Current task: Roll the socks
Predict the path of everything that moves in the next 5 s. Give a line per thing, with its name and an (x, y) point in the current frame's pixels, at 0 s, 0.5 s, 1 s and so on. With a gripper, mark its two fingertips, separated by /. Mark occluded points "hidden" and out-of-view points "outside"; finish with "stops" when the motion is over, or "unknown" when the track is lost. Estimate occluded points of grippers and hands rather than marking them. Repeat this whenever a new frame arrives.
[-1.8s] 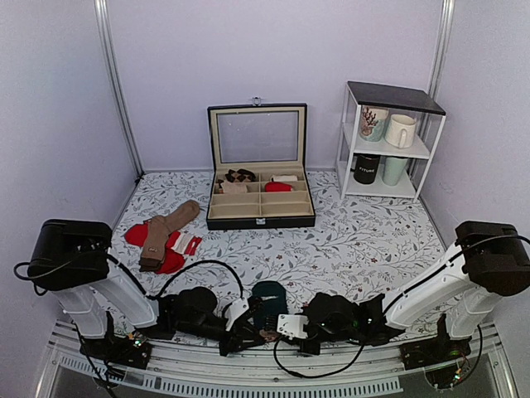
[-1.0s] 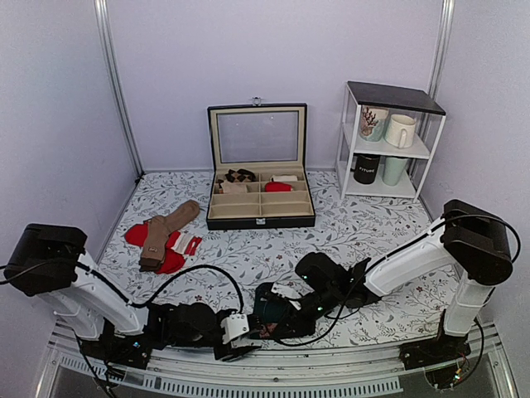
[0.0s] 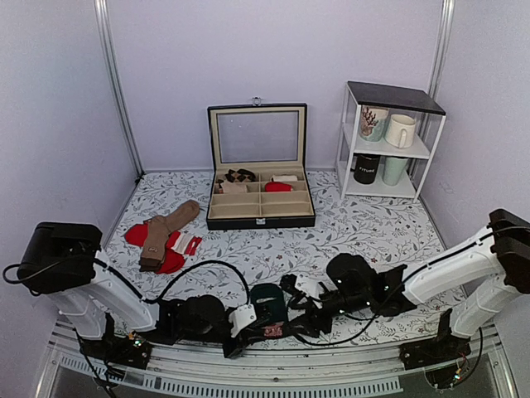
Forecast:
robot's left gripper: (265, 335)/(265, 337) (266, 336)/(266, 338) (267, 337)/(267, 338) (251, 315)/(258, 344) (253, 320)/(258, 341) (259, 332)/(259, 334) (257, 334)/(258, 336) (258, 336)/(258, 337) (255, 331)/(259, 342) (243, 300)/(250, 325) (248, 312)/(254, 335)
robot's right gripper: (283, 329)/(288, 308) (280, 342)/(281, 316) (279, 336)/(280, 325) (276, 335)/(277, 327) (272, 336)/(273, 331) (272, 337)/(274, 331) (283, 334)/(286, 315) (274, 343)/(274, 319) (270, 337)/(270, 328) (268, 332)/(269, 327) (270, 336)/(271, 332)

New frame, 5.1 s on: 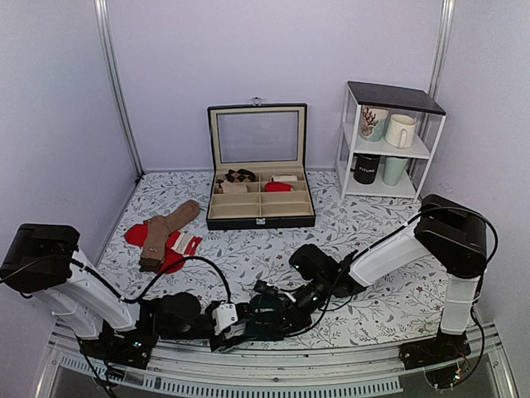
robot's left gripper: (251, 314)/(256, 337) (255, 324)/(259, 342) (263, 332)/(264, 336) (264, 331)/(265, 334) (266, 332)/(267, 334) (268, 332)/(268, 335) (263, 328)/(266, 337) (257, 306)/(264, 345) (257, 323)/(260, 341) (263, 332)/(263, 335) (263, 328)/(264, 330)
robot's right gripper: (271, 336)/(271, 333) (271, 336)/(272, 333) (273, 337)/(274, 333) (279, 322)/(283, 309) (281, 338)/(283, 315) (280, 343)/(281, 323) (277, 338)/(278, 328) (271, 335)/(272, 328) (273, 337)/(274, 332) (273, 338)/(275, 329) (290, 327)/(294, 305)

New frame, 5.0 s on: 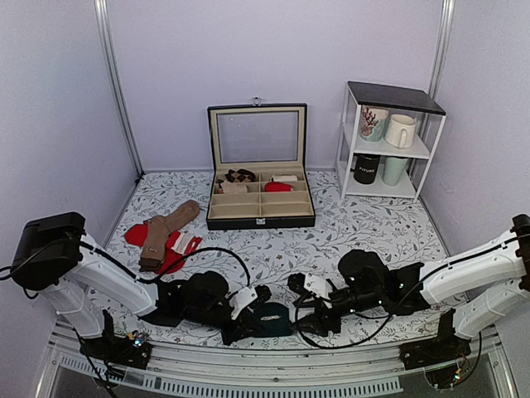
robot's left gripper: (263, 328)/(264, 330) (266, 329)/(267, 330) (266, 328)/(266, 330) (248, 310)/(252, 322) (251, 319)/(254, 333) (255, 327)/(258, 340) (257, 325)/(262, 342) (251, 322)/(257, 339) (254, 331)/(255, 333) (256, 330)/(256, 331) (267, 331)/(267, 332)
robot's right gripper: (290, 327)/(294, 305) (285, 345)/(287, 321) (279, 334)/(282, 318) (273, 335)/(275, 326) (269, 333)/(271, 327) (269, 333)/(271, 327) (270, 332)/(272, 327) (270, 332)/(272, 327) (270, 332)/(272, 327) (272, 332)/(277, 319) (277, 323)/(284, 304)

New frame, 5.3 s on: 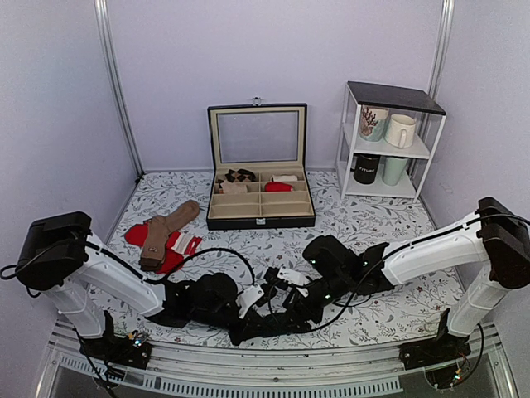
dark green socks: (277, 325) (278, 325) (279, 325) (280, 326) (282, 314) (285, 236) (288, 184) (287, 187) (284, 187) (283, 193) (283, 198)
robot's left gripper: (268, 331)/(268, 332) (269, 332)/(270, 332) (269, 331)/(270, 332) (269, 331)/(270, 332) (236, 308)/(254, 333) (214, 277)/(236, 301) (212, 273)/(234, 298) (215, 265)/(238, 290) (219, 267)/(241, 292) (217, 263)/(238, 287) (216, 261)/(237, 285)
robot's right gripper: (277, 327)/(284, 306) (278, 325)/(286, 305) (280, 329)/(286, 313) (282, 329)/(284, 325) (284, 322)/(285, 320) (287, 234)/(289, 232) (292, 176)/(293, 174) (288, 189)/(289, 186) (286, 184)/(286, 182) (284, 194)/(284, 192) (286, 200)/(286, 198)

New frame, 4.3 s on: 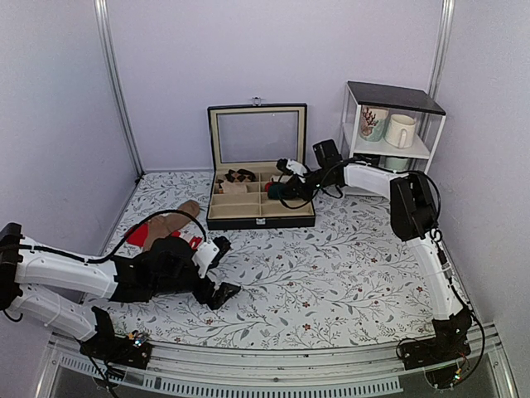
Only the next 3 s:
dark green socks: (283, 192) (283, 196) (282, 201) stops
robot's left gripper: (218, 264)/(239, 289) (216, 262)/(237, 286) (215, 260)/(237, 285) (214, 259)/(235, 283) (213, 259)/(234, 282) (212, 258)/(233, 281) (201, 246)/(226, 264)
robot's right gripper: (284, 190)/(284, 188) (285, 198)/(286, 196) (283, 204)/(283, 202) (283, 206)/(284, 201) (283, 207)/(286, 195) (285, 206)/(289, 194) (293, 176)/(307, 164)

